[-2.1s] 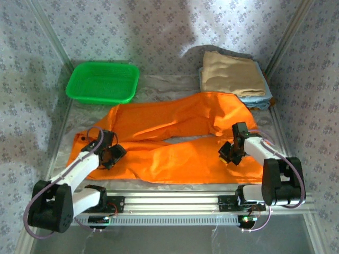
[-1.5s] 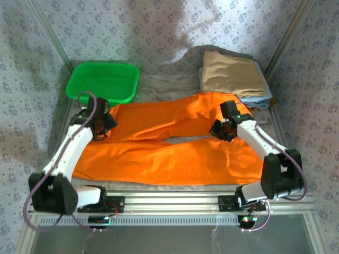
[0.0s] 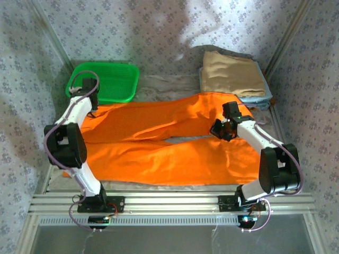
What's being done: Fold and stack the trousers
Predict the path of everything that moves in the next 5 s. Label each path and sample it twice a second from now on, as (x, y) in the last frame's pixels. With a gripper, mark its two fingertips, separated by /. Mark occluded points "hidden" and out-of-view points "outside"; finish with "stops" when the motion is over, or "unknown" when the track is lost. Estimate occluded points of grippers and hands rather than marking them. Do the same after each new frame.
orange trousers: (169, 143) (169, 143) (169, 143) (173, 147) (175, 150) (174, 150) (170, 151) (167, 152) (165, 153) stops
robot's left gripper: (79, 112)/(79, 112) (68, 117)/(83, 106) (102, 158)/(114, 148) (97, 164)/(106, 152) (98, 151)/(108, 140) (107, 134)/(113, 127) (95, 140)/(98, 133) (96, 141)/(100, 134) (98, 141)/(102, 134) (100, 143)/(105, 136) (101, 142)/(106, 135)
robot's right gripper: (212, 133)/(213, 133) (223, 131)/(224, 132) (229, 132)/(229, 132) (241, 144)/(241, 144) (240, 136)/(240, 136) (247, 126)/(247, 126) (245, 122)/(249, 127) (249, 117)/(259, 126) (245, 120)/(246, 120) (190, 135)/(199, 133) (195, 126)/(205, 124)

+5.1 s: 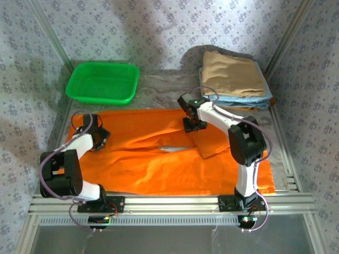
orange trousers: (163, 155) (162, 154) (162, 154) (165, 152) (165, 152) (165, 150) (165, 150) (168, 147) (172, 144) (173, 145) (178, 148)
robot's left gripper: (101, 142)/(106, 135) (101, 142)/(106, 135) (101, 142)/(106, 135) (110, 134)/(119, 125) (114, 132)/(123, 123) (110, 128)/(118, 118) (118, 129)/(131, 118) (127, 148)/(141, 139) (130, 143)/(145, 134) (107, 147)/(121, 135) (102, 158)/(115, 144)
robot's right gripper: (190, 130)/(199, 128) (193, 133)/(194, 133) (221, 119)/(221, 119) (253, 117)/(265, 121) (242, 128)/(244, 130) (246, 128)/(249, 129) (229, 139)/(234, 142) (234, 149)/(237, 151) (245, 144)/(247, 146) (239, 127)/(240, 127) (255, 130)/(255, 130)

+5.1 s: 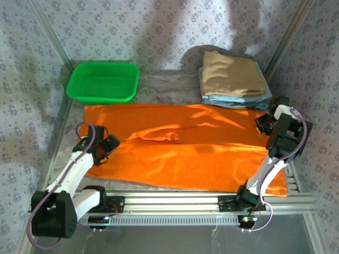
robot's left gripper: (101, 157)/(114, 143) (90, 164)/(102, 149) (85, 178)/(94, 160) (96, 184)/(103, 169) (98, 174)/(99, 173) (100, 168)/(100, 167) (100, 166)/(100, 165) (100, 165)/(100, 164) (100, 165)/(100, 164) (99, 163)/(99, 162) (98, 162)/(99, 161)
robot's right gripper: (259, 131)/(259, 131) (244, 122)/(245, 123) (220, 153)/(221, 154) (216, 157)/(218, 158) (211, 162)/(214, 163) (212, 169)/(218, 175) (235, 160)/(238, 163) (231, 149)/(236, 152) (218, 167)/(224, 174) (217, 178)/(222, 187) (223, 178)/(223, 179)

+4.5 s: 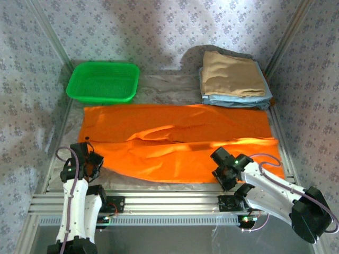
orange trousers: (181, 143) (181, 142) (180, 140) (179, 136) (179, 131) (179, 125) (178, 126) (178, 127) (177, 128) (168, 131) (158, 135)
robot's left gripper: (99, 163)/(99, 162) (98, 162)/(99, 161) (95, 160)/(95, 160) (92, 144)/(92, 144) (101, 114)/(102, 114) (105, 109)/(106, 109) (87, 119)/(100, 105) (99, 141)/(107, 132) (94, 132)/(94, 132) (72, 141)/(78, 130) (99, 140)/(111, 129)
robot's right gripper: (217, 178)/(222, 187) (222, 178)/(223, 179) (226, 175)/(226, 175) (230, 151)/(231, 152) (229, 122)/(229, 122) (221, 109)/(222, 109) (222, 107)/(229, 110) (220, 119)/(229, 122) (230, 122)/(238, 127) (242, 123)/(252, 131) (247, 127)/(256, 135)

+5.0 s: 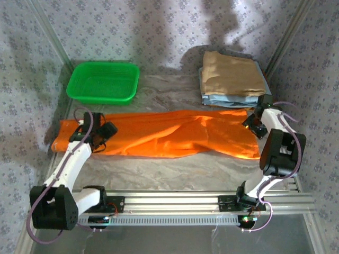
robot's left gripper: (100, 140)/(112, 129) (108, 153)/(120, 143) (108, 152)/(120, 143) (107, 151)/(119, 142) (106, 148)/(118, 138) (123, 123)/(135, 119) (174, 106)/(185, 110) (186, 113)/(192, 117) (188, 113)/(188, 113) (186, 105)/(186, 105) (174, 95)/(188, 102)
robot's right gripper: (247, 127)/(256, 135) (247, 116)/(255, 122) (251, 121)/(251, 121) (253, 106)/(254, 106) (252, 101)/(254, 103) (239, 103)/(249, 109) (232, 134)/(242, 140) (234, 134)/(243, 141) (233, 135)/(242, 142) (237, 135)/(245, 143) (241, 136)/(248, 145)

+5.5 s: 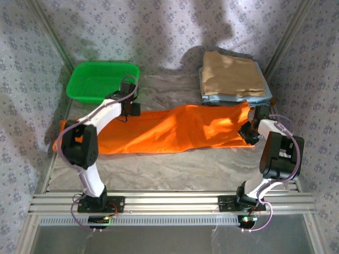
robot's left gripper: (122, 112)/(136, 111) (133, 115)/(138, 115) (131, 112)/(139, 112) (133, 120)/(136, 120) (133, 120)/(134, 120) (127, 118)/(134, 117) (132, 122)/(133, 122) (131, 120)/(132, 120) (125, 111)/(126, 111) (127, 105)/(128, 105) (113, 117)/(128, 114)

